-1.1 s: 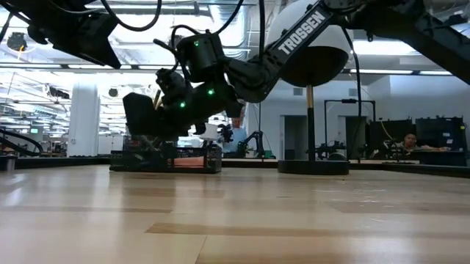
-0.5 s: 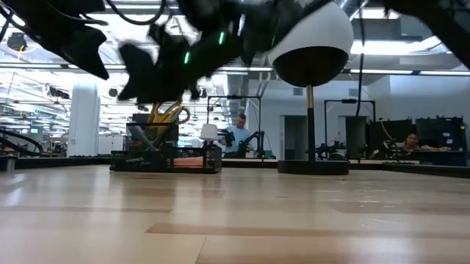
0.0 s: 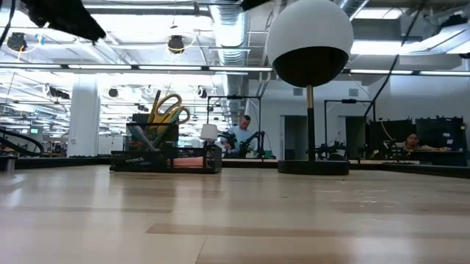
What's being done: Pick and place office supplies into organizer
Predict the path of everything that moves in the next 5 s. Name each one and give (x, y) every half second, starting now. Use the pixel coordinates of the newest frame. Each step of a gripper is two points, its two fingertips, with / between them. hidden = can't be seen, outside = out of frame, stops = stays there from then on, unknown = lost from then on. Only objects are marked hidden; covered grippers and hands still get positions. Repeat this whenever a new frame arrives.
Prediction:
robot's left gripper: (100, 40)/(106, 39) (101, 58)/(102, 47) (117, 42)/(117, 31) (123, 49)/(122, 38) (123, 47)/(118, 37) (122, 68)/(117, 63) stops
robot's right gripper: (225, 4)/(233, 13) (308, 22)/(307, 36) (343, 41)/(335, 54) (358, 50)/(351, 62) (357, 58)/(351, 68) stops

